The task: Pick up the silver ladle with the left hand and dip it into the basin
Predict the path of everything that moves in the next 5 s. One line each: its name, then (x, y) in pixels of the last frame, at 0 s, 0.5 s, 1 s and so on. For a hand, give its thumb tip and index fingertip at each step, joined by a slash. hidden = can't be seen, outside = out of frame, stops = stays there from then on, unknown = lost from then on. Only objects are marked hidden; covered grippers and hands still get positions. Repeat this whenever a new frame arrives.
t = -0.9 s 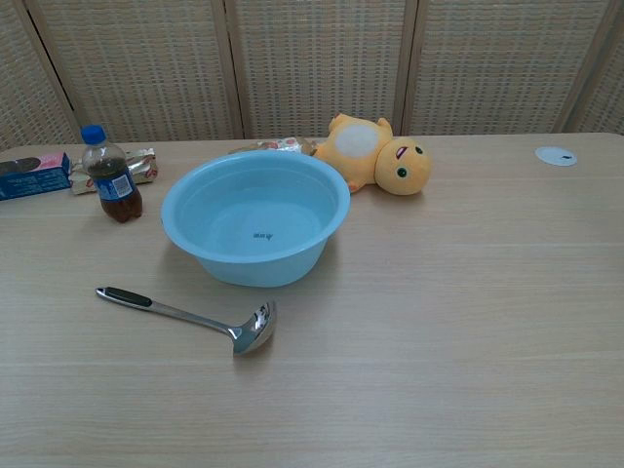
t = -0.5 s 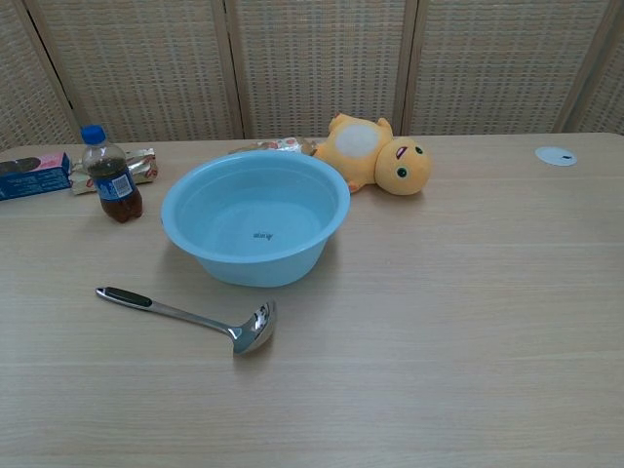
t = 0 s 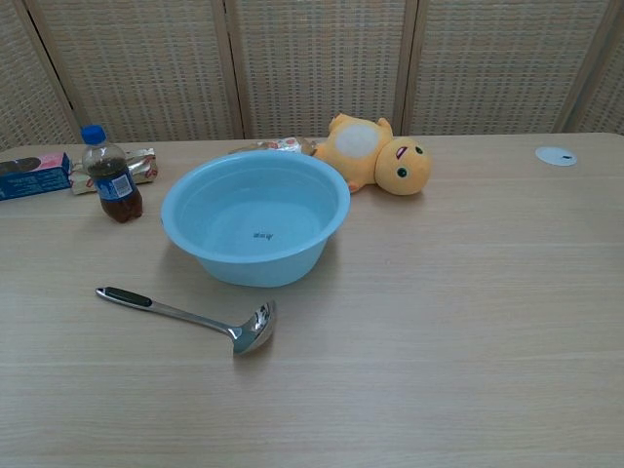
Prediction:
silver ladle with black grip: (195, 319) (195, 319) (195, 319) (195, 319) (195, 319) (196, 320) (190, 328) (174, 327) (184, 288) (210, 203) (219, 157)
left robot hand: outside (0, 239)/(65, 196) (63, 284)/(94, 251) (99, 294)/(119, 274) (126, 308)/(143, 289) (131, 312)/(145, 296) (128, 308)/(139, 296) (103, 284)/(116, 273) (102, 241)/(114, 228) (122, 162)/(133, 147) (141, 120)/(151, 108)

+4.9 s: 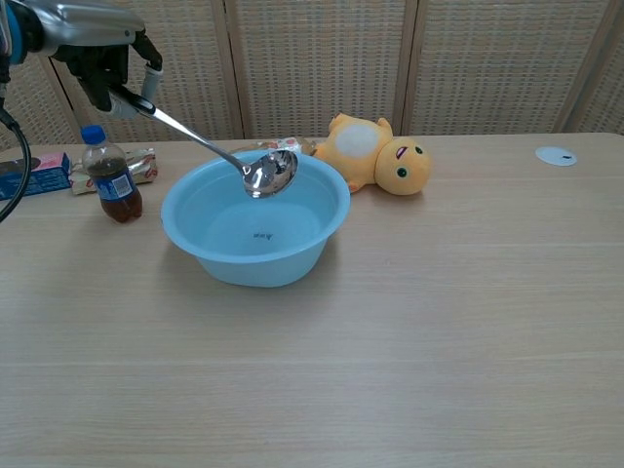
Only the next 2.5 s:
silver ladle with black grip: (215, 150) (235, 184) (243, 205) (240, 212) (247, 197) (245, 167)
left robot hand: (136, 114)/(145, 101) (165, 143)/(175, 133) (178, 157)/(188, 147) (179, 160)/(188, 151) (182, 150)/(192, 141) (173, 124)/(181, 113)

